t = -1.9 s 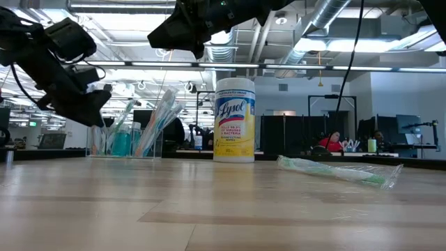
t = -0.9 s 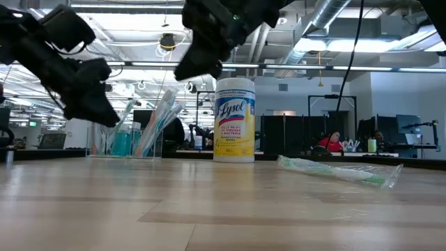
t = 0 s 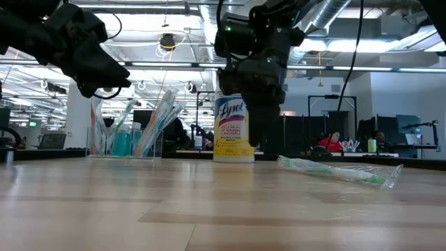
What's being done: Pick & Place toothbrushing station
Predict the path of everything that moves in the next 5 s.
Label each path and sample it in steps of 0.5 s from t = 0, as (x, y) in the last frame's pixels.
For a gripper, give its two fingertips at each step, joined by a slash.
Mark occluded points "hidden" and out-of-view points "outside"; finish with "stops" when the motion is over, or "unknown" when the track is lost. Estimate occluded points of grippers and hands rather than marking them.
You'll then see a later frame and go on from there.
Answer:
green toothbrush in clear wrapper: (339, 172) (339, 172) (346, 168) (353, 165) (339, 161) (312, 156) (247, 128) (197, 95) (174, 76) (163, 64) (157, 53)
robot's left gripper: (130, 84)/(129, 77) (131, 95)/(130, 88) (137, 96)/(136, 89) (137, 95)/(137, 88) (137, 95)/(137, 88) (138, 94)/(138, 87) (143, 87)/(144, 80) (147, 79)/(148, 71) (152, 59)/(152, 50) (154, 50)/(153, 40) (155, 35)/(153, 27)
robot's right gripper: (250, 144)/(251, 146) (272, 150)/(273, 150) (284, 158)/(286, 157) (287, 169)/(289, 168) (284, 163)/(284, 163) (257, 143)/(257, 143) (208, 106)/(208, 106) (176, 67)/(176, 67) (160, 38)/(160, 38) (154, 26)/(154, 26) (150, 17)/(150, 17)

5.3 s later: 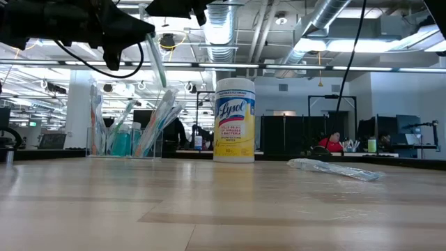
green toothbrush in clear wrapper: (153, 46) (152, 47) (150, 49) (136, 65) (127, 72) (123, 74) (119, 77) (115, 82) (108, 91) (107, 101) (105, 111)
robot's left gripper: (154, 32)/(154, 29) (154, 32)/(154, 31) (154, 36)/(154, 34) (139, 50)/(139, 50) (128, 60)/(129, 59) (124, 66)/(124, 66) (124, 69)/(125, 69) (119, 71)/(120, 71) (111, 81)/(112, 81) (112, 94)/(113, 94) (110, 102)/(112, 102)
robot's right gripper: (150, 16)/(150, 16) (152, 22)/(152, 23) (156, 32)/(158, 34) (156, 34)/(159, 37) (157, 40)/(160, 42) stops

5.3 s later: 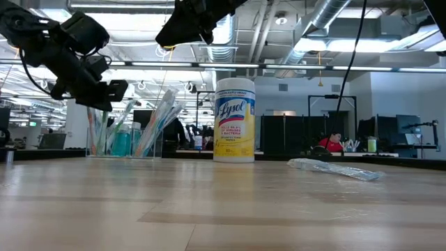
robot's left gripper: (108, 109)/(109, 109) (106, 114)/(109, 114) (105, 115)/(112, 115) (105, 109)/(116, 109) (109, 96)/(119, 94) (127, 88)/(133, 83) (135, 80)/(139, 73) (135, 76)/(139, 70) (140, 57)/(141, 48) (141, 30)/(140, 20) (150, 35)/(147, 23)
robot's right gripper: (158, 42)/(160, 44) (158, 42)/(160, 44) (158, 42)/(160, 44) (159, 43)/(161, 45) (160, 45)/(162, 47) (168, 56)/(170, 57) (204, 86)/(206, 87) (226, 95)/(227, 96) (225, 94)/(226, 96) (234, 98)/(235, 99) (267, 123)/(267, 123)

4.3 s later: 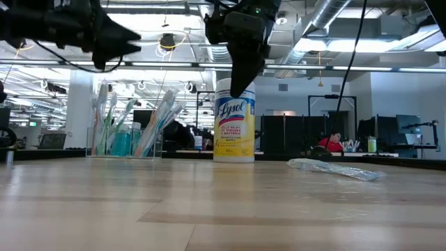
blue toothbrush in clear wrapper: (334, 169) (334, 169) (334, 169) (334, 169) (334, 169) (334, 169) (334, 169) (337, 170) (344, 170) (345, 167) (309, 143)
robot's left gripper: (141, 50)/(141, 41) (144, 28)/(142, 16) (157, 37)/(154, 24) (160, 35)/(156, 22) (160, 33)/(157, 20) stops
robot's right gripper: (232, 97)/(233, 98) (245, 106)/(246, 107) (282, 131)/(282, 131) (308, 141)/(311, 142) (304, 150)/(306, 151) (310, 159)/(316, 159) (304, 157)/(310, 158) (307, 163)/(314, 165) (308, 165)/(313, 166) (312, 166)/(313, 166) (283, 142)/(283, 142)

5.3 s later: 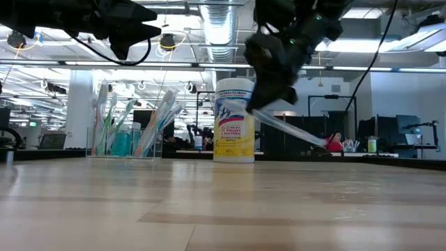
blue toothbrush in clear wrapper: (274, 122) (243, 85) (212, 48) (199, 33) (199, 33) (199, 33) (200, 33) (201, 35) (185, 43) (166, 52) (152, 63)
robot's left gripper: (161, 31)/(157, 18) (161, 26)/(158, 12) (162, 17)/(158, 3) (174, 18)/(172, 4) (184, 25)/(184, 12) (192, 26)/(192, 13) (201, 25)/(202, 15) (201, 22)/(202, 20) (193, 24)/(193, 22) (167, 34)/(167, 33) (154, 54)/(155, 53)
robot's right gripper: (249, 114)/(249, 114) (212, 70)/(212, 70) (194, 22)/(194, 23) (191, 6)/(192, 6) (191, 6)/(192, 7) (191, 6)/(192, 7) (191, 7)/(192, 8) (192, 10)/(192, 10) (193, 15)/(194, 19) stops

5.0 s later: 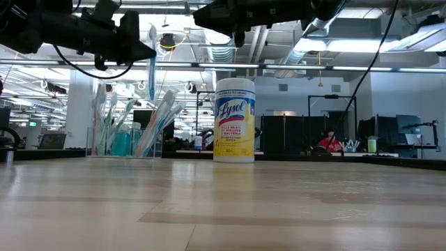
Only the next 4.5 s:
blue toothbrush in clear wrapper: (152, 63) (148, 73) (148, 85) (150, 95) (151, 103) (151, 107) (150, 114) (149, 122) stops
robot's left gripper: (154, 54)/(155, 53) (150, 66)/(150, 66) (149, 81)/(150, 81) (153, 89)/(153, 89) (155, 96)/(156, 96) (152, 103)/(153, 103) (151, 106)/(152, 107) (150, 121)/(151, 121) (150, 115)/(154, 115) (150, 115)/(158, 115)

